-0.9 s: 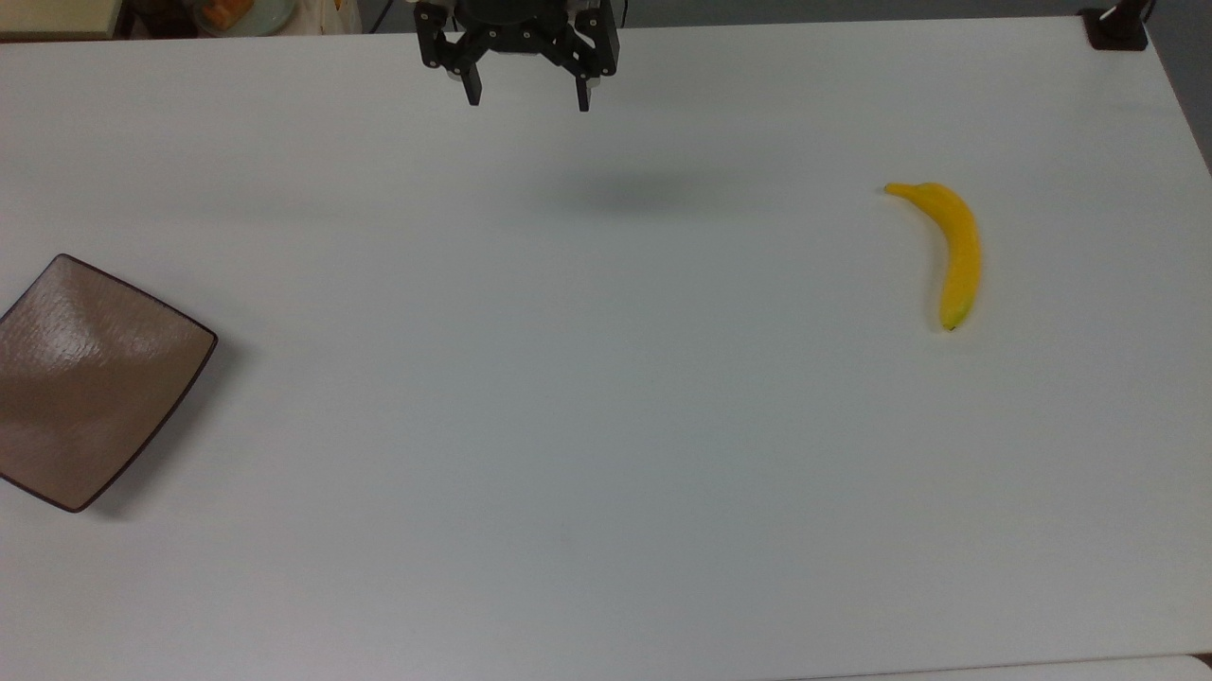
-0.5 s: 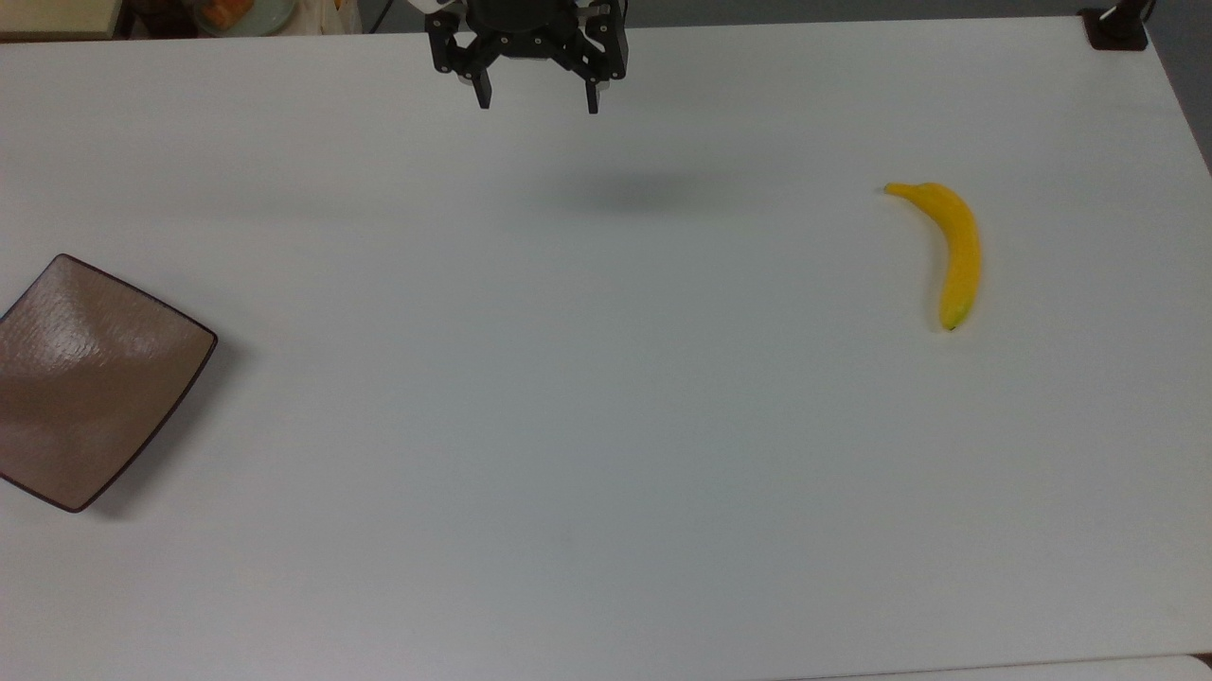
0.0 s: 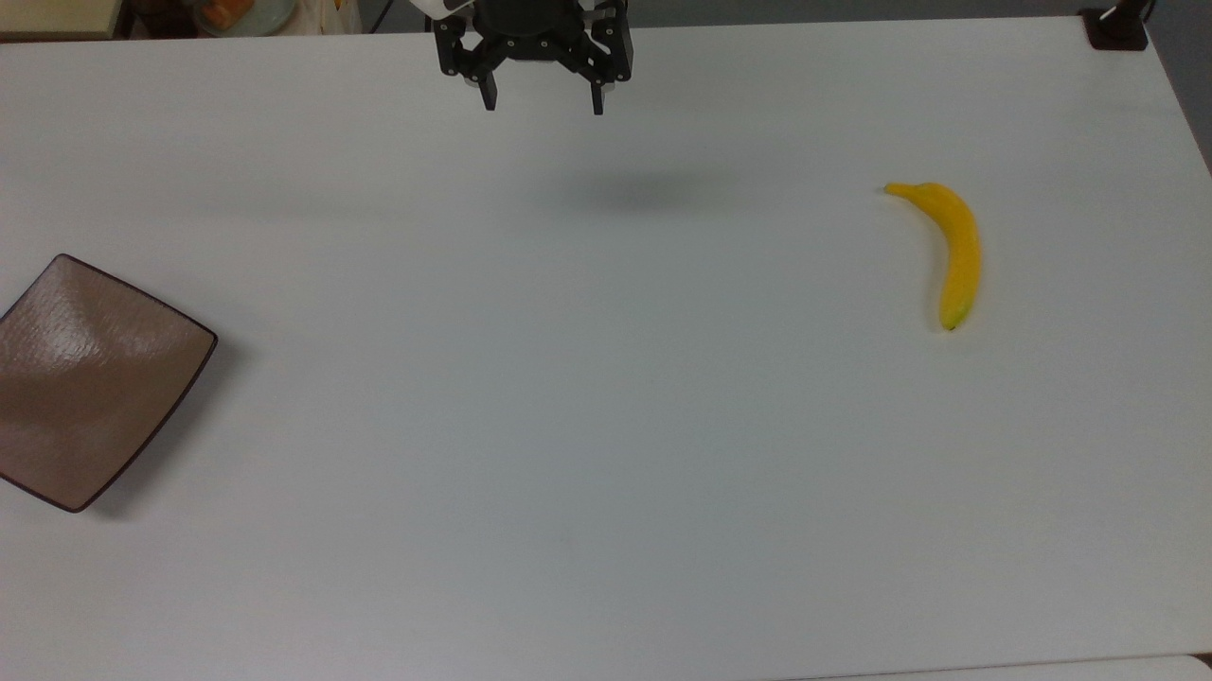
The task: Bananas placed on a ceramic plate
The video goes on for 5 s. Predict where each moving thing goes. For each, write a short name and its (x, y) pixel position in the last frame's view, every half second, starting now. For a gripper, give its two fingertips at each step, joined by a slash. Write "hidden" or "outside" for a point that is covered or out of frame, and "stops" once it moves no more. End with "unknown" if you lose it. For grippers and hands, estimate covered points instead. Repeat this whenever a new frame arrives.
yellow banana: (956, 246) (956, 246) (956, 246) (956, 246) (956, 246) (956, 246) (956, 246) (961, 249) (961, 252) (918, 249) (800, 235)
gripper: (499, 104)/(597, 108) (556, 151)/(650, 152) (665, 198)/(759, 194) (798, 205)/(890, 194) (880, 202)/(967, 188) (924, 226)/(1007, 214) (937, 245)/(1005, 235) (958, 249)/(983, 245) (962, 254)/(988, 250) (915, 247)/(940, 243) (789, 213)/(814, 207)

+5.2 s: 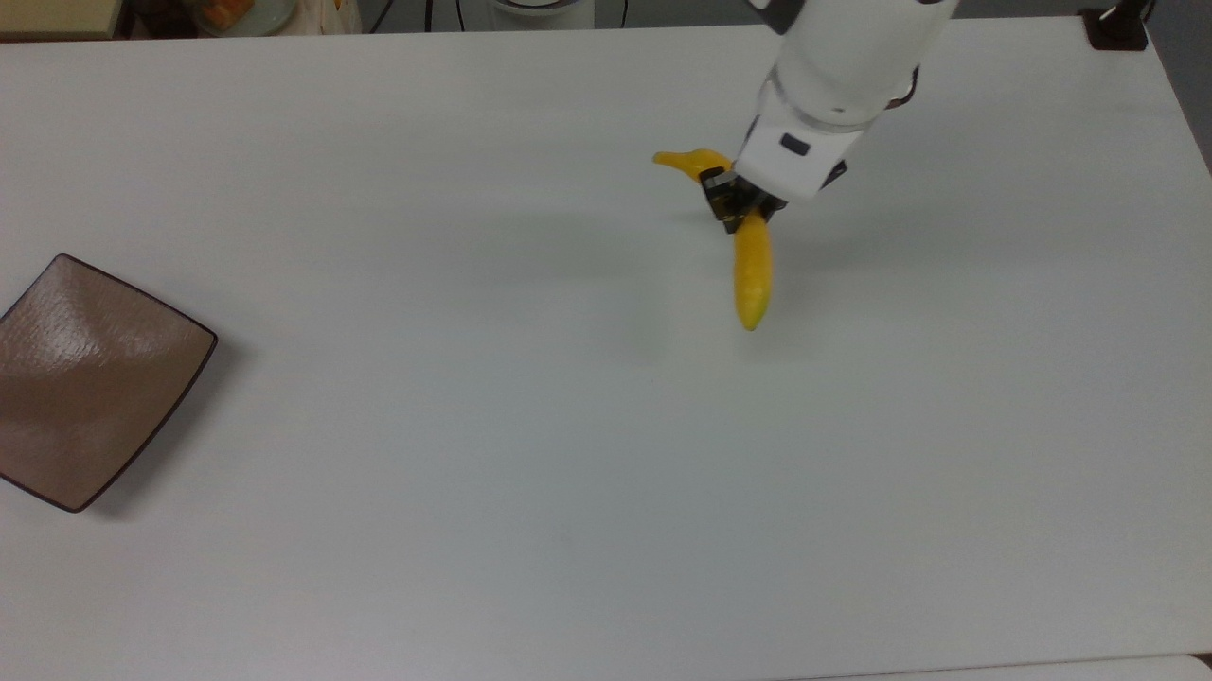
yellow banana: (742, 229) (640, 244) (523, 262) (371, 280) (190, 315) (121, 348) (110, 382) stops
gripper: (732, 226)/(758, 220) (631, 242)/(659, 239) (514, 256)/(545, 255) (376, 262)/(408, 266) (210, 292)/(241, 299) (95, 307)/(136, 324) (95, 300)/(181, 332) (314, 270)/(400, 280) (469, 215)/(559, 220) (508, 113)/(607, 111) (484, 91)/(584, 94)

